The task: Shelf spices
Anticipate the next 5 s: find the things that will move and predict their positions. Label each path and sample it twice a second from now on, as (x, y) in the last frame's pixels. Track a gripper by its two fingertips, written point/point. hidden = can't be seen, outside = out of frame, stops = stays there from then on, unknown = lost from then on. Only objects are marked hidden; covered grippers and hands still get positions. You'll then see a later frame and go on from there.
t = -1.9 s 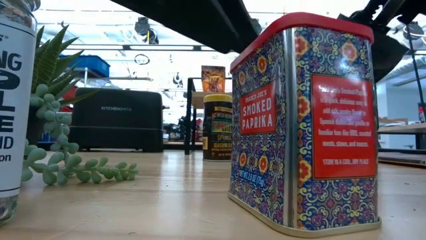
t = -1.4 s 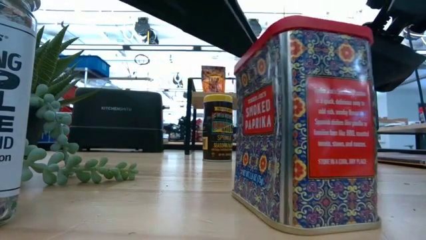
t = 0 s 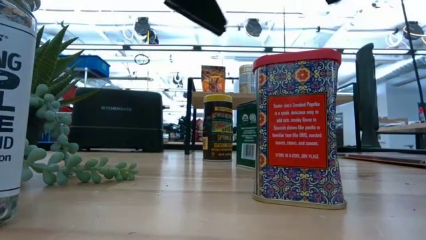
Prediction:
smoked paprika tin: (298, 129) (298, 129) (291, 129) (285, 127) (280, 126) (313, 121) (291, 123) (301, 126) (326, 131) (337, 131) (344, 131)
robot's left gripper: (223, 32)/(221, 25) (178, 57)/(172, 54) (178, 56)/(174, 50) (177, 56)/(174, 48) (178, 55)/(174, 46) (179, 55)/(175, 45) (179, 55)/(175, 45) (182, 53)/(179, 44) (186, 56)/(184, 48) (186, 56)/(184, 48) (184, 54)/(183, 45)
robot's right gripper: outside/(328, 1) (337, 42)/(277, 46) (371, 57)/(283, 61) (339, 36)/(262, 39) (330, 88)/(249, 86) (318, 105)/(250, 98) (295, 109)/(244, 92) (323, 102)/(259, 84) (360, 113)/(269, 90) (372, 77)/(273, 72) (376, 84)/(286, 84)

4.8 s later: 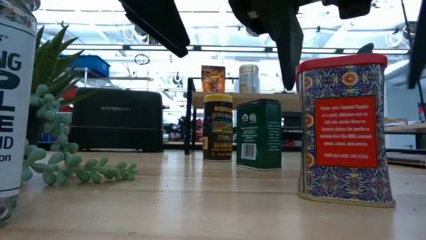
smoked paprika tin: (344, 131) (344, 131) (342, 127) (303, 43) (293, 7) (287, 2) (273, 6) (258, 9) (239, 7) (229, 15) (234, 13)
robot's left gripper: (184, 55)/(183, 45) (184, 55)/(183, 45) (185, 55)/(184, 45) (190, 51)/(191, 44) (203, 22)/(212, 15) outside outside (222, 6)/(232, 0) (193, 5)/(202, 7) outside outside
robot's right gripper: (387, 85)/(290, 87) (364, 105)/(285, 102) (353, 111)/(300, 109) (323, 34)/(279, 41) outside outside (282, 2)/(268, 8) (267, 3)/(260, 8) (246, 4)/(242, 7) (234, 13)/(230, 16) (243, 10)/(237, 14)

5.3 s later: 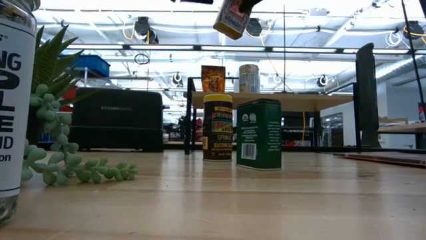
smoked paprika tin: (234, 15) (228, 37) (226, 41) (224, 40) (228, 44) (230, 50) (226, 59) (221, 67) (218, 71) (214, 77) (208, 81)
robot's left gripper: (215, 2)/outside (218, 21)/(223, 15) (219, 34)/(225, 29) (221, 31)/(228, 26) (225, 39)/(229, 36) (223, 49)/(227, 46) (218, 61)/(222, 60) (209, 71)/(213, 70) (204, 76)/(208, 76) (200, 81)/(204, 81) (192, 85)/(197, 86)
robot's right gripper: (241, 12)/(236, 15) (231, 32)/(227, 34) (228, 34)/(225, 36) (229, 34)/(226, 36) (233, 38)/(230, 40) (234, 41)/(231, 43) (233, 49)/(230, 50) (226, 59)/(224, 60) (223, 65)/(221, 66) (220, 74)/(219, 74) (224, 76)/(223, 76)

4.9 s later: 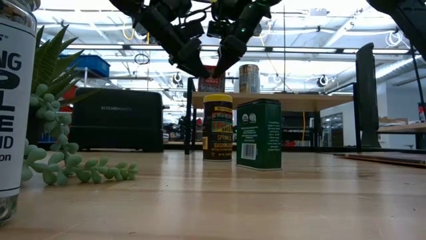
robot's left gripper: (198, 82)/(202, 82) (194, 84)/(200, 85) (196, 83)/(202, 83) (192, 73)/(199, 74) (189, 59)/(195, 60) (190, 37)/(196, 34) (191, 14)/(193, 6) (194, 7)/outside (207, 10)/outside (211, 23)/(205, 17) (215, 55)/(213, 50)
robot's right gripper: (220, 76)/(219, 76) (225, 74)/(223, 75) (225, 70)/(223, 71) (225, 69)/(223, 70) (224, 56)/(223, 59) (236, 34)/(232, 39) outside/(274, 8) outside outside outside outside

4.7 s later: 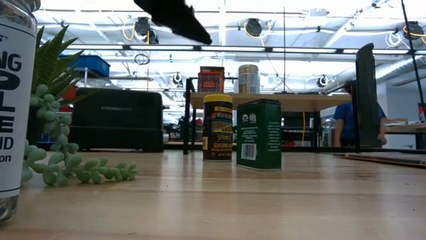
robot's left gripper: (211, 45)/(207, 41) (217, 59)/(215, 53) (220, 72)/(217, 67) (214, 84)/(207, 78) (222, 90)/(215, 86) (226, 99)/(222, 97) (230, 95)/(224, 90) (230, 98)/(224, 92) (233, 102)/(229, 97) stops

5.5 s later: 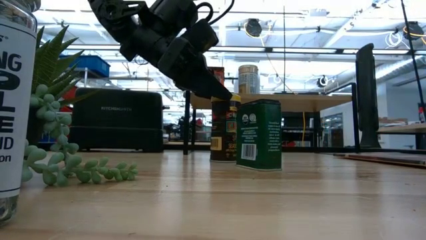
yellow-lidded seasoning jar: (226, 128) (233, 114) (241, 101) (245, 75) (244, 57) (238, 56) (229, 64) (221, 71) (218, 73) (215, 74) (213, 74)
robot's left gripper: (232, 102)/(228, 98) (239, 93)/(236, 89) (245, 81)/(244, 77) (253, 56)/(252, 52) (251, 23)/(253, 18) (240, 38)/(243, 35) (237, 52)/(238, 49) (229, 56)/(229, 54) (224, 59)/(224, 57) (221, 58)/(222, 55) (220, 57)/(220, 55)

